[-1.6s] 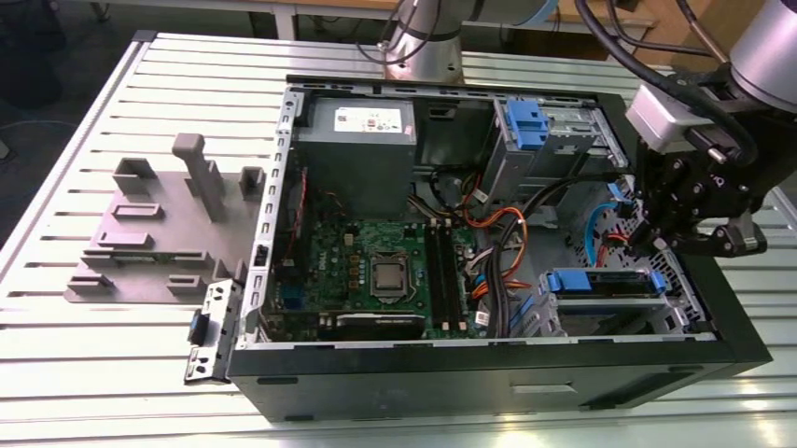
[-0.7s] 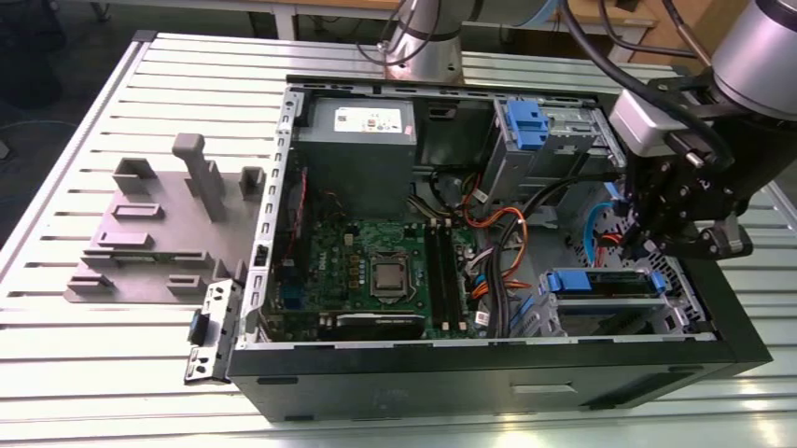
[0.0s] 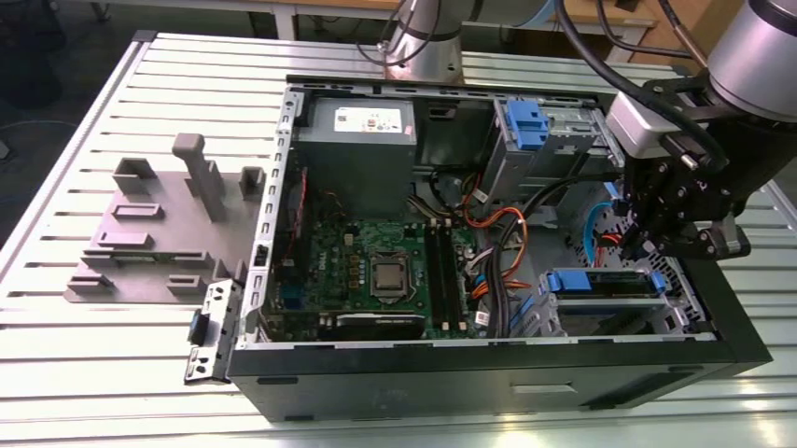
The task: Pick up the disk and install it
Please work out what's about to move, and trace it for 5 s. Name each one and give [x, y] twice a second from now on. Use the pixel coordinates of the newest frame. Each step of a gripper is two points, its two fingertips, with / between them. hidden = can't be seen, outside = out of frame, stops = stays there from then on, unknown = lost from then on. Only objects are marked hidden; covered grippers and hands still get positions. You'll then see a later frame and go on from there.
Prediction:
gripper: [631, 248]/[634, 254] [631, 248]/[634, 254] [631, 249]/[635, 255] [633, 253]/[637, 259] [633, 257]/[636, 263] [628, 258]/[632, 264] [628, 258]/[632, 265] [628, 259]/[632, 265] [629, 261]/[633, 267] stops

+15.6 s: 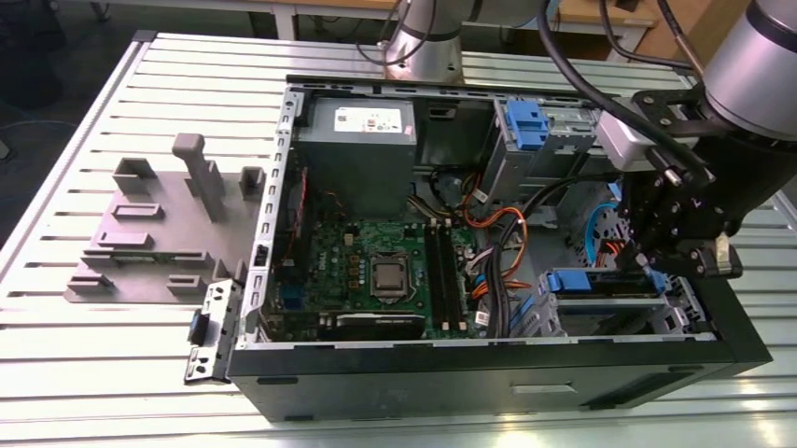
gripper: [628, 266]/[628, 266] [629, 263]/[629, 263] [628, 261]/[628, 261] [635, 253]/[636, 253] [641, 243]/[641, 244] [637, 231]/[638, 232] [629, 214]/[630, 214] [625, 202]/[626, 203] [624, 195]/[625, 195] [622, 193]/[622, 194] [622, 196]/[625, 201]

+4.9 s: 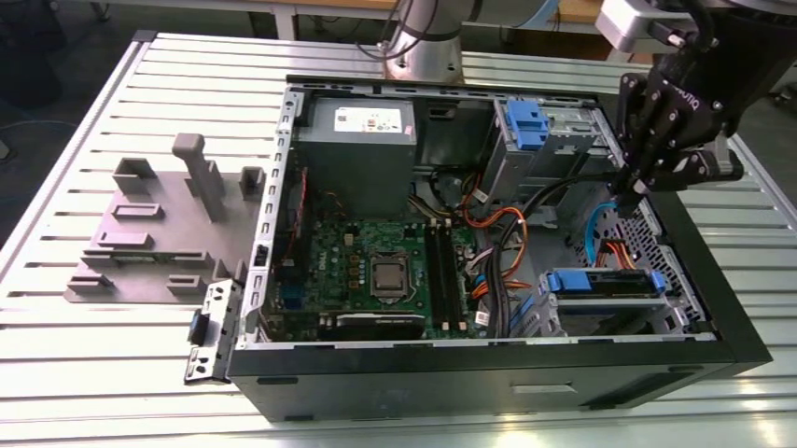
gripper: [623, 197]/[623, 198] [620, 195]/[627, 206] [619, 195]/[629, 211] [618, 196]/[629, 212] [618, 201]/[629, 216] [619, 207]/[630, 221] [623, 217]/[626, 222] [623, 223]/[627, 228] stops

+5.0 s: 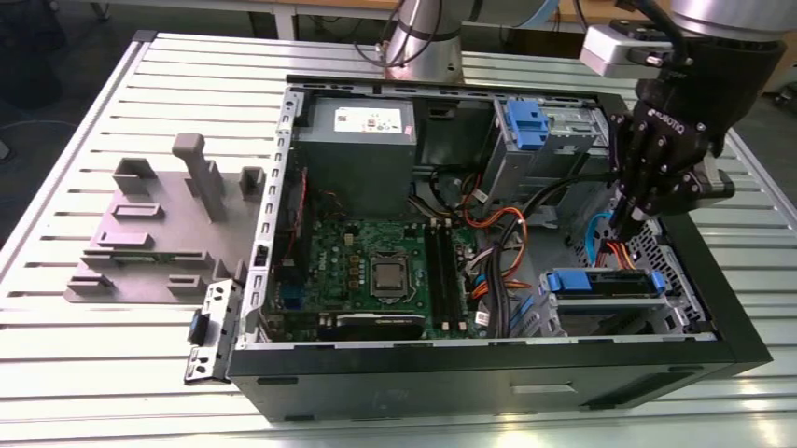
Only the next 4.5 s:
gripper: [622, 228]/[626, 233] [613, 229]/[616, 233] [612, 231]/[615, 236] [610, 234]/[613, 239] [609, 238]/[612, 243] [609, 241]/[612, 245] [606, 243]/[609, 248] [608, 250]/[611, 255] [608, 255]/[611, 260] [608, 259]/[611, 264]

